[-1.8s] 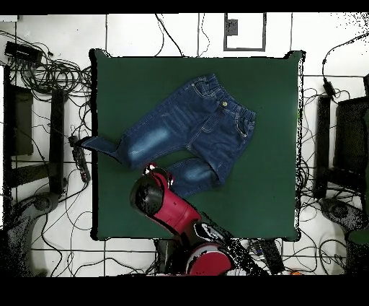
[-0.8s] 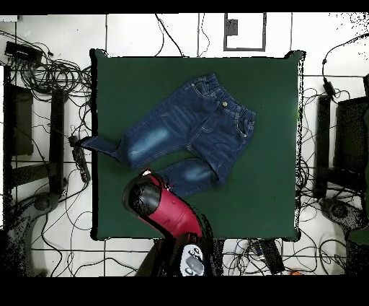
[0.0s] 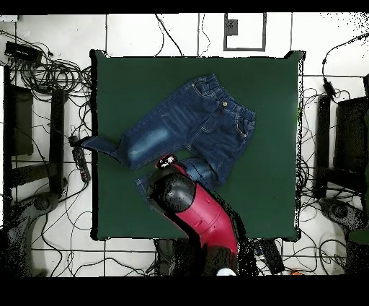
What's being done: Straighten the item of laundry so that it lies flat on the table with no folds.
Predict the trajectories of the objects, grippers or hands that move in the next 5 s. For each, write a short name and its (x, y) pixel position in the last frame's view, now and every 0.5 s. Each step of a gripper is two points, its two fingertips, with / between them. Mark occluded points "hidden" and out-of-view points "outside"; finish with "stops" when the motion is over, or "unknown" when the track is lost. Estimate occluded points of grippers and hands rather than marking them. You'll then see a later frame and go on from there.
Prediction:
gripper: (172, 160)/(181, 169) (176, 159)/(184, 168) (180, 156)/(188, 165) (178, 151)/(186, 161) (172, 153)/(179, 163) (166, 156)/(173, 166) (162, 159)/(168, 169) (160, 162)/(166, 172) (163, 162)/(168, 172) (165, 165)/(170, 174) (162, 166)/(167, 176)

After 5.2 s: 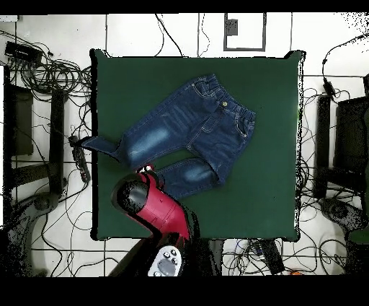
gripper: (156, 170)/(161, 180) (157, 168)/(162, 179) (199, 162)/(202, 174) (223, 168)/(226, 180) (219, 167)/(224, 178) (205, 166)/(211, 177) (195, 168)/(201, 178) (187, 167)/(193, 177) (179, 168)/(184, 178) (170, 171)/(174, 181) (167, 173)/(170, 184)

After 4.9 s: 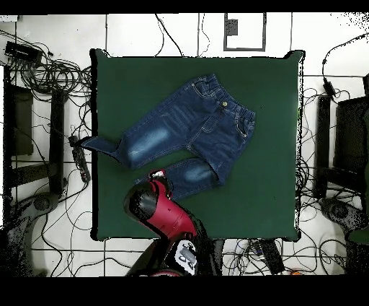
gripper: (167, 173)/(170, 183) (165, 173)/(167, 184) (165, 174)/(167, 184) (167, 174)/(169, 184) (165, 173)/(167, 183) (163, 175)/(165, 186) (155, 176)/(157, 186) (152, 169)/(155, 180) (157, 163)/(159, 174) stops

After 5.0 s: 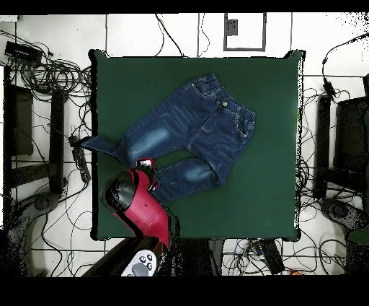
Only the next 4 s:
gripper: (158, 161)/(159, 172) (153, 162)/(154, 173) (150, 161)/(151, 172) (143, 170)/(145, 182) (137, 187)/(137, 198) (139, 194)/(138, 206) (143, 194)/(142, 206) (154, 196)/(153, 208) (162, 196)/(160, 207)

